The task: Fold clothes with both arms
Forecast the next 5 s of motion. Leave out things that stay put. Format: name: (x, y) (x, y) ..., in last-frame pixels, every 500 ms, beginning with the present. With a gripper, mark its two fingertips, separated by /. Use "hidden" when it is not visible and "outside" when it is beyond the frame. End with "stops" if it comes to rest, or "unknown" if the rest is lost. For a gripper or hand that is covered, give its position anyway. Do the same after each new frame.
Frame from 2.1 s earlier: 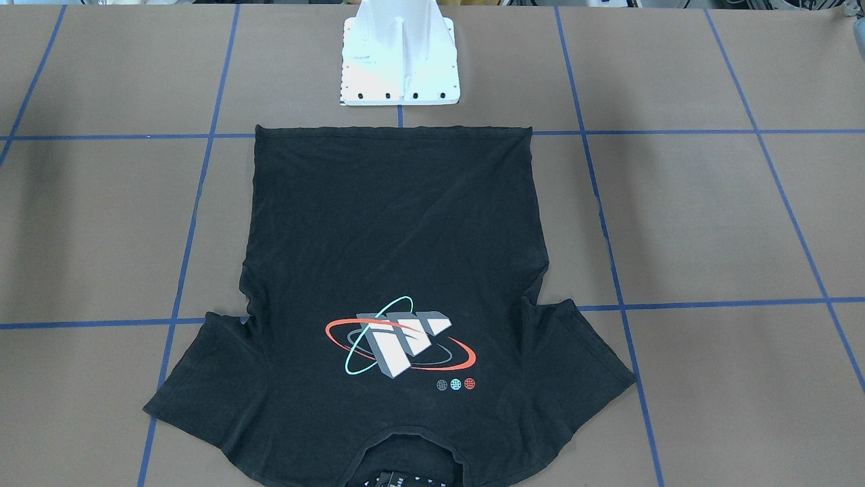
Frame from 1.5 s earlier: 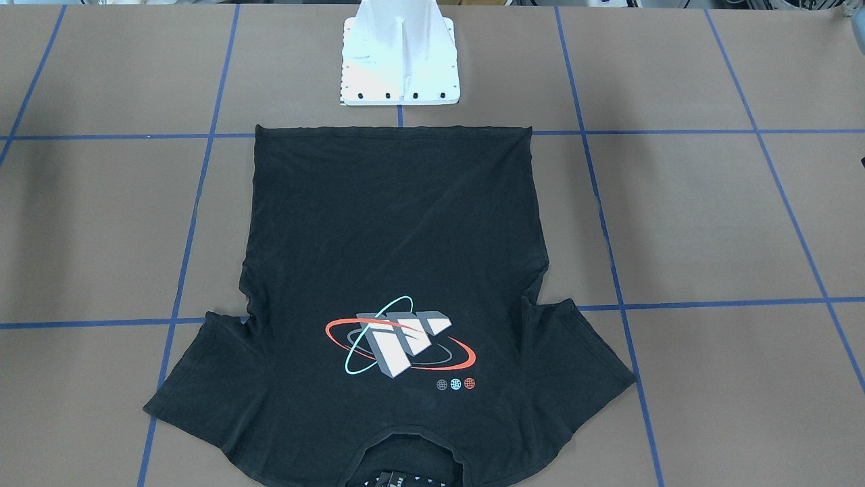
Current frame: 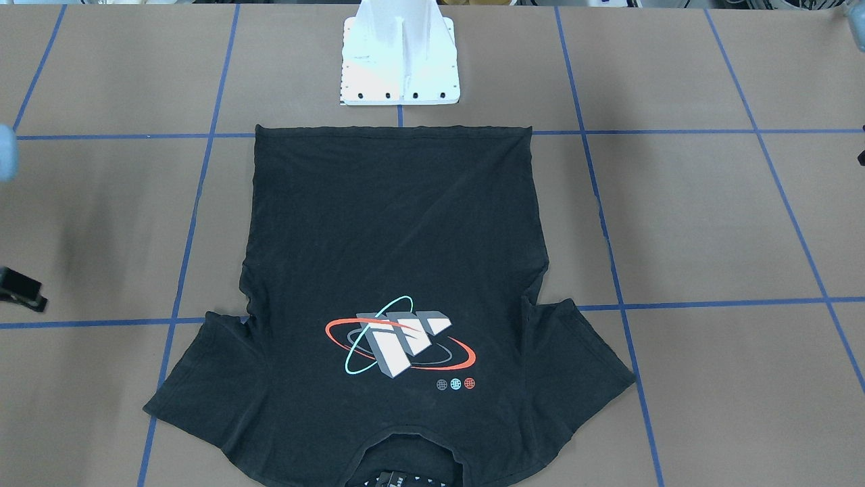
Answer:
robot's left gripper: outside/(859, 165) outside/(858, 165) outside/(858, 165) outside/(858, 164) outside/(858, 164) outside/(858, 164) outside/(858, 164) outside/(858, 165) outside/(858, 164) outside/(858, 164) outside/(843, 182)
robot's right gripper: (88, 347)/(36, 344) (138, 391)/(90, 383) (156, 413)/(107, 405) (164, 418)/(118, 412) (166, 416)/(130, 411) (161, 415)/(141, 412) (165, 409)/(164, 409) (247, 365)/(246, 365) (324, 360)/(324, 360) (337, 365)/(337, 365) (355, 369)/(333, 363)

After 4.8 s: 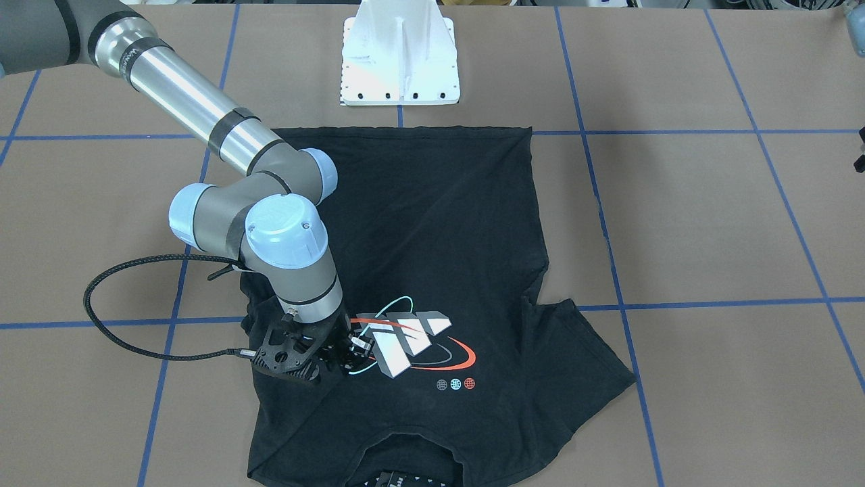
robot's left gripper: outside/(855, 171) (835, 241)/(781, 222) (711, 317)/(663, 298) (660, 366)/(621, 348) (655, 382)/(622, 366) (645, 386)/(619, 373) (639, 388)/(619, 378) (627, 384)/(627, 384) (579, 355)/(578, 355) (503, 354)/(502, 354) (484, 382)/(484, 382)
robot's right gripper: (343, 369)/(338, 368) (371, 344)/(326, 333) (324, 278)/(277, 271) (291, 254)/(245, 247) (284, 254)/(238, 247) (283, 254)/(238, 247) (283, 253)/(238, 247) (283, 254)/(237, 247) (279, 252)/(234, 245) (274, 253)/(229, 246) (272, 254)/(227, 247)

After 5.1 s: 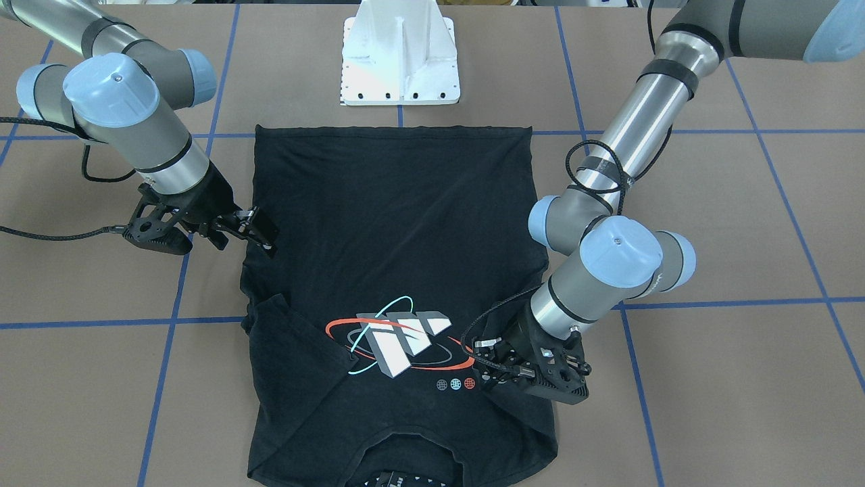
black printed T-shirt: (397, 308) (396, 308) (396, 308) (396, 308) (396, 308) (396, 308) (396, 308) (395, 308) (388, 299) stops
robot's left gripper: (483, 385)/(482, 385) (478, 383)/(468, 380) (509, 341)/(463, 326) (547, 272)/(508, 253) (555, 246)/(516, 222) (558, 245)/(519, 220) (569, 235)/(531, 210) (575, 232)/(537, 209) (585, 202)/(553, 194) (560, 147)/(532, 150) (545, 126)/(518, 132)
robot's right gripper: (272, 255)/(227, 247) (272, 255)/(227, 247) (280, 237)/(240, 224) (266, 168)/(234, 153) (274, 138)/(247, 123) (275, 135)/(251, 121) (269, 134)/(258, 128) (260, 126)/(259, 126) (258, 109)/(258, 109) (257, 100)/(257, 99) (256, 101)/(255, 100)

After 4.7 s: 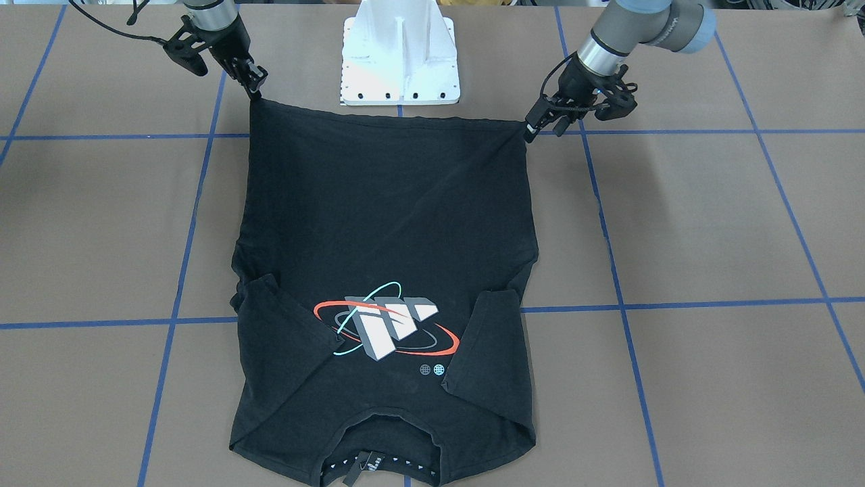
black printed T-shirt: (385, 295) (385, 295) (384, 294) (383, 294) (383, 293) (383, 293) (383, 292) (380, 289) (376, 286) (374, 282) (373, 278)
robot's left gripper: (554, 136)/(526, 141) (541, 123)/(516, 129) (536, 120)/(516, 125) (532, 119)/(516, 123) (530, 118)/(514, 122) (528, 118)/(514, 121) (525, 119)/(515, 122) (520, 122)/(520, 122) (516, 115)/(516, 115) (511, 89)/(511, 89) (503, 66)/(503, 66)
robot's right gripper: (257, 100)/(256, 99) (255, 100)/(255, 100) (252, 98)/(252, 98) (251, 96)/(251, 96) (251, 95)/(251, 95) (251, 95)/(251, 95) (250, 95)/(249, 95) (248, 95)/(248, 95) (246, 90)/(245, 90) (238, 81)/(238, 80) (231, 84)/(230, 84)

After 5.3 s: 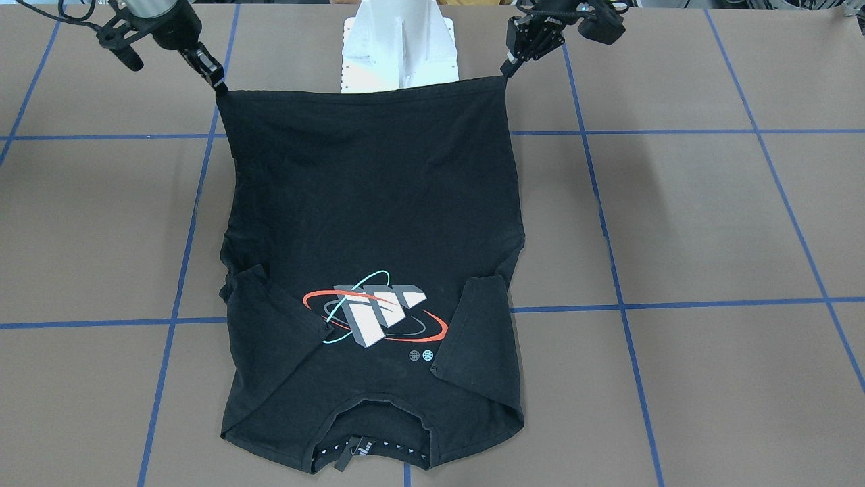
black printed T-shirt: (373, 276) (373, 305) (373, 328) (374, 336) (374, 345) stops
robot's left gripper: (503, 77)/(503, 77) (510, 148)/(510, 148) (540, 230)/(540, 230) (565, 272)/(565, 272) (570, 332)/(570, 332) (575, 372)/(575, 372) (585, 379)/(578, 382) (596, 377)/(566, 388) (589, 375)/(559, 386) stops
robot's right gripper: (224, 93)/(223, 92) (208, 143)/(208, 143) (182, 220)/(182, 219) (164, 286)/(164, 285) (177, 347)/(177, 347) (185, 380)/(185, 379) (196, 397)/(188, 388) (224, 386)/(191, 350) (225, 298)/(206, 263) (234, 274)/(217, 244) (238, 267)/(221, 241)

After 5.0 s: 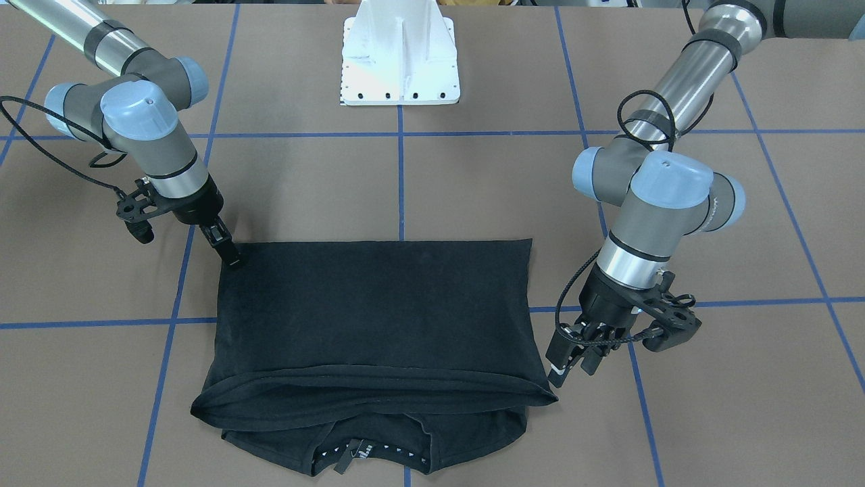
black printed T-shirt: (373, 350) (373, 350) (363, 320) (351, 286) (340, 253) (338, 248) (338, 248) (338, 248) (338, 248) (339, 249) (347, 257)
robot's left gripper: (586, 372)/(555, 383) (585, 372)/(555, 383) (584, 371)/(554, 382) (560, 344)/(528, 351) (537, 303)/(506, 309) (524, 264)/(496, 269) (512, 238)/(484, 244) (506, 232)/(480, 237) (504, 235)/(482, 240) (501, 241)/(489, 244) (502, 259)/(502, 259)
robot's right gripper: (238, 267)/(221, 241) (236, 260)/(229, 249) (230, 246)/(230, 245) (240, 163)/(239, 162) (286, 75)/(275, 66) (290, 72)/(258, 45) (291, 153)/(265, 125) (287, 190)/(262, 162) stops

